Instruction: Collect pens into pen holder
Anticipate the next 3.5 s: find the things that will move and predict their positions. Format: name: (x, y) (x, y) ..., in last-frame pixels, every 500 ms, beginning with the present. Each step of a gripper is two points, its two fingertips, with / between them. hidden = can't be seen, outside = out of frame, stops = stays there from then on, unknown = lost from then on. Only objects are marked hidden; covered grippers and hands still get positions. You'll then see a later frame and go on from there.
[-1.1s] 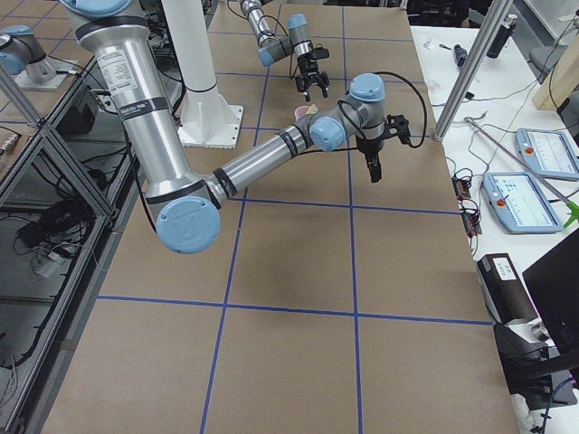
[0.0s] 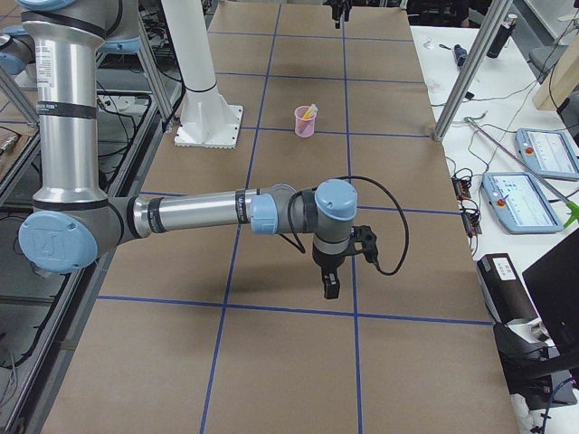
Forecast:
robot's left gripper: (345, 23)/(337, 30) outside/(332, 8) outside outside outside stops
robot's right gripper: (323, 265)/(329, 295) (288, 296)/(287, 330) (285, 300)/(283, 335) (286, 299)/(284, 334) stops

